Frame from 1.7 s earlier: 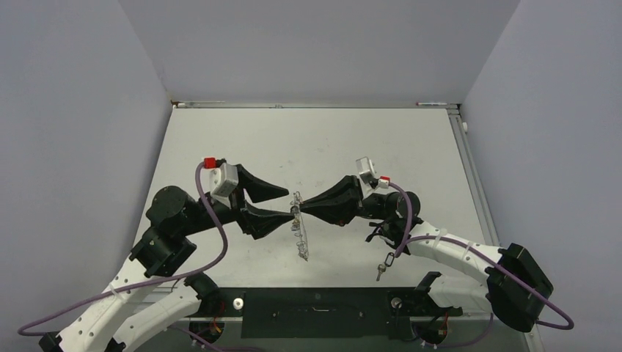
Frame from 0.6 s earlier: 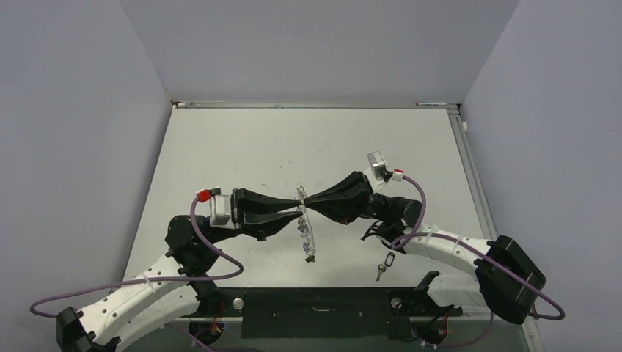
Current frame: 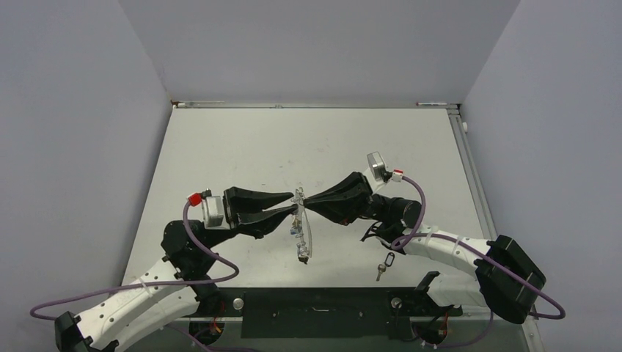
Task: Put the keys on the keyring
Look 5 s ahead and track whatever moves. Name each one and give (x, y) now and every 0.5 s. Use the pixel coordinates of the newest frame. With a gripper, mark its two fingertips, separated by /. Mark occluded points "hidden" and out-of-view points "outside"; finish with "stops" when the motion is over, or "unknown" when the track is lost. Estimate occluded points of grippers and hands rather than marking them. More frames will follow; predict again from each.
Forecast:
large metal keyring with tagged keys: (302, 225) (300, 223) (297, 221) (295, 216) (295, 212) (297, 221) (298, 242) (299, 230) (297, 227) (297, 224) (300, 229)
robot's left gripper: (294, 193)/(297, 204) (301, 197)/(302, 203) (301, 197)/(302, 201) (297, 192)/(298, 194) (295, 185)/(296, 187) (293, 186)/(297, 194) (300, 210)/(301, 216) (300, 200)/(301, 203) (297, 191)/(298, 194) (297, 196)/(298, 199) (295, 201)/(297, 204)
robot's right gripper: (306, 203)/(305, 200) (304, 204)/(304, 201) (303, 202)/(302, 199) (298, 197)/(298, 192) (294, 192)/(295, 188) (295, 198)/(295, 193) (299, 218)/(297, 214) (298, 208)/(297, 203) (293, 205)/(293, 195) (293, 204)/(293, 200) (294, 209)/(294, 205)

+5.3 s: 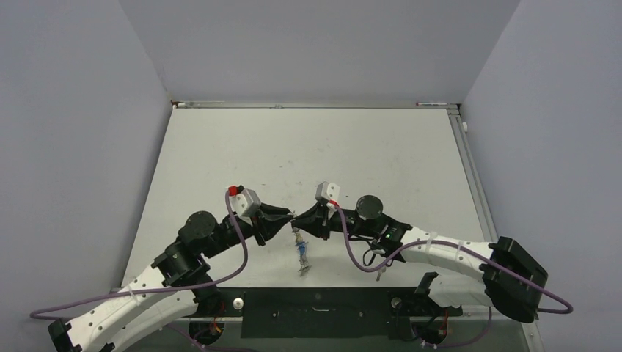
large metal keyring with tagged keys: (300, 243) (274, 227) (278, 249) stops
robot's left gripper: (290, 210)/(293, 215) (256, 204)/(269, 215) (262, 207)/(276, 218) (267, 210)/(280, 224) (271, 215)/(283, 232) (288, 229)/(293, 245) (298, 231)/(300, 243) (301, 233)/(303, 244) (302, 236)/(303, 244) (306, 240)/(306, 242) (307, 235)/(307, 237)
robot's right gripper: (292, 222)/(293, 219) (268, 208)/(269, 205) (300, 236)/(302, 234) (301, 248)/(304, 242) (301, 237)/(311, 218) (324, 228)/(338, 217) (340, 216)/(359, 209) stops

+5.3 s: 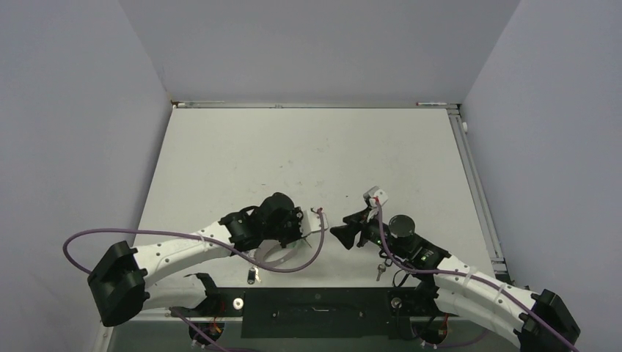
large metal keyring with tagged keys: (278, 248) (279, 246) (281, 245) (282, 245) (286, 246) (297, 246) (300, 247) (300, 247) (301, 247) (305, 244) (309, 240)
robot's left gripper: (304, 231)/(304, 233) (299, 221)/(300, 223) (302, 221)/(302, 224) (302, 222)/(303, 224) (304, 224)/(304, 226) (305, 224)/(305, 226) (305, 224)/(305, 227) (305, 224)/(305, 227) (305, 223)/(306, 228) (299, 209)/(304, 232) (296, 214)/(297, 227)
robot's right gripper: (331, 229)/(343, 218) (314, 236)/(320, 224) (304, 233)/(308, 221) (302, 230)/(304, 221) (302, 228)/(303, 224) (303, 231)/(303, 226) (302, 232)/(303, 226) (302, 231)/(303, 227) (302, 232)/(302, 229) (303, 232)/(303, 228) (311, 222)/(312, 219)

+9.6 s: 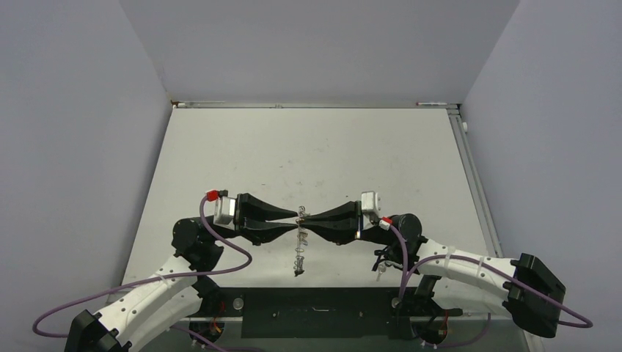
large metal keyring with tagged keys: (301, 240) (302, 239) (306, 239) (304, 236) (302, 231) (300, 235) (296, 240) (295, 240) (295, 240) (295, 240) (293, 230)
robot's left gripper: (297, 213)/(297, 223) (297, 215)/(297, 223) (297, 219)/(297, 222) (296, 213)/(296, 216) (297, 207)/(297, 209) (299, 205)/(299, 207) (271, 188)/(288, 196) (263, 211)/(276, 209) (272, 215)/(279, 214) (276, 218)/(280, 217) (283, 213)/(285, 213)
robot's right gripper: (301, 221)/(301, 217) (300, 221)/(300, 217) (298, 223)/(298, 219) (295, 224)/(296, 213) (295, 230)/(299, 204) (314, 204)/(328, 180) (328, 192)/(346, 184) (322, 201)/(342, 197) (325, 200)/(345, 196) (330, 200)/(350, 197) (333, 202)/(352, 196)

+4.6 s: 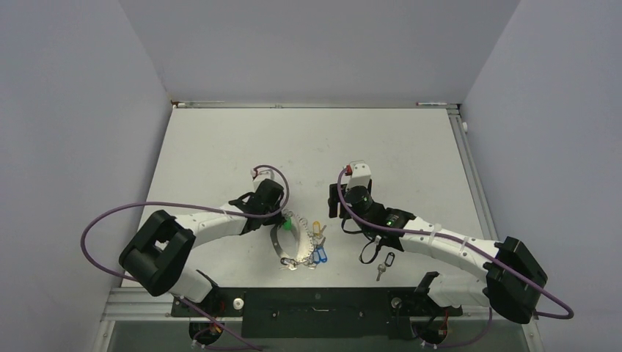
large metal keyring with tagged keys: (295, 240) (293, 226) (290, 211) (293, 232) (294, 249) (293, 250) (295, 249) (294, 248) (294, 246) (294, 243) (294, 239)
robot's left gripper: (277, 216)/(280, 215) (290, 212)/(292, 213) (297, 207)/(298, 209) (296, 234)/(297, 236) (297, 238)/(298, 241) (298, 239)/(298, 242) (299, 237)/(299, 240) (299, 237)/(299, 240) (298, 232)/(299, 235) (298, 226)/(298, 229) (299, 225)/(299, 228)
robot's right gripper: (330, 200)/(350, 197) (333, 201)/(352, 194) (330, 219)/(340, 199) (316, 237)/(317, 223) (304, 238)/(305, 229) (300, 241)/(301, 233) (299, 244)/(299, 237) (301, 241)/(301, 232) (308, 236)/(313, 214) (298, 241)/(305, 220) (292, 237)/(299, 218)

